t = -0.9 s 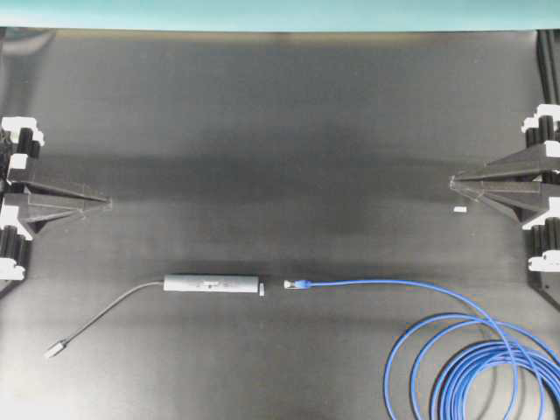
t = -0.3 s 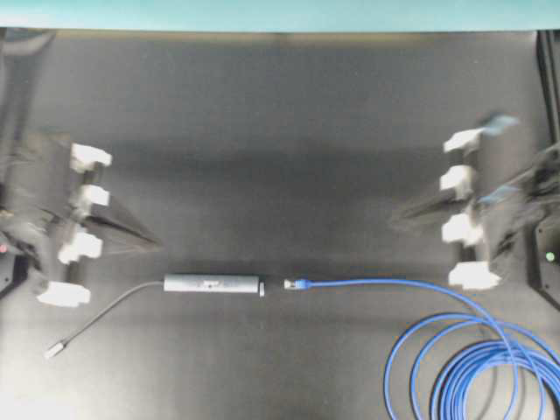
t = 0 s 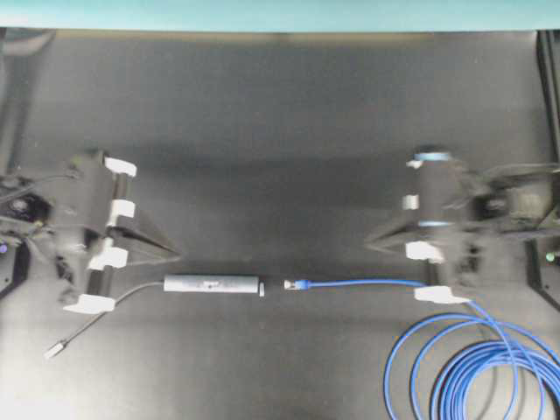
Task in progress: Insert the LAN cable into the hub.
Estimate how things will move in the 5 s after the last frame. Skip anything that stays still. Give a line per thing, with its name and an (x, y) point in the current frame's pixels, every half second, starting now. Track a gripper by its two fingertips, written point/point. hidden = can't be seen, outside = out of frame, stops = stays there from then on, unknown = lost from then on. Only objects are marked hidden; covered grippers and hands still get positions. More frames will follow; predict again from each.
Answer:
silver USB hub: (211, 283) (211, 283) (211, 283) (211, 283) (212, 286) (208, 279) (203, 273) (201, 275) (211, 272) (225, 268) (229, 270)
blue LAN cable plug: (297, 284) (297, 284) (297, 284) (297, 284) (297, 284) (297, 284) (297, 284) (296, 281) (294, 280) (291, 277) (290, 273)
robot's left gripper: (190, 248)/(189, 254) (204, 232)/(195, 290) (206, 254)/(198, 302) (218, 263)/(212, 308) (221, 272)/(218, 293) (230, 259)/(229, 280) (223, 262)/(222, 284) (223, 263)/(222, 285) (225, 255)/(224, 277) (247, 254)/(245, 276) (251, 259)/(250, 281)
robot's right gripper: (368, 242)/(367, 234) (336, 250)/(335, 230) (323, 270)/(321, 211) (318, 280)/(317, 221) (318, 282)/(317, 223) (316, 293)/(313, 236) (303, 299)/(301, 247) (296, 286)/(295, 265) (292, 288)/(293, 273) (288, 290)/(288, 275) (287, 280)/(287, 265)

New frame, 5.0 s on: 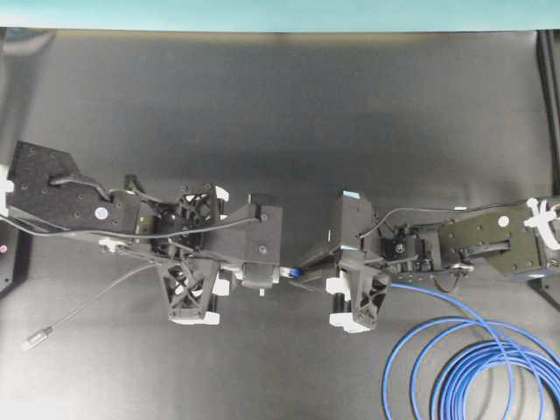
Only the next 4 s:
silver USB hub: (229, 270) (231, 270) (233, 270) (235, 267) (238, 263) (242, 261) (234, 263) (215, 270) (216, 271)
blue LAN cable plug: (291, 273) (288, 275) (286, 276) (289, 271) (291, 269) (294, 268) (285, 272) (267, 279) (270, 280)
robot's left gripper: (252, 259)/(250, 281) (254, 259)/(252, 281) (258, 260)/(255, 282) (265, 254)/(263, 276) (261, 249)/(259, 272) (275, 247)/(273, 269) (254, 249)/(251, 271) (238, 260)/(234, 281) (241, 261)/(237, 283)
robot's right gripper: (287, 280)/(287, 265) (283, 281)/(284, 267) (281, 283)/(281, 268) (283, 280)/(283, 265) (286, 273)/(286, 258) (288, 277)/(288, 262) (286, 279)/(286, 264) (295, 306)/(296, 249) (319, 305)/(319, 249)

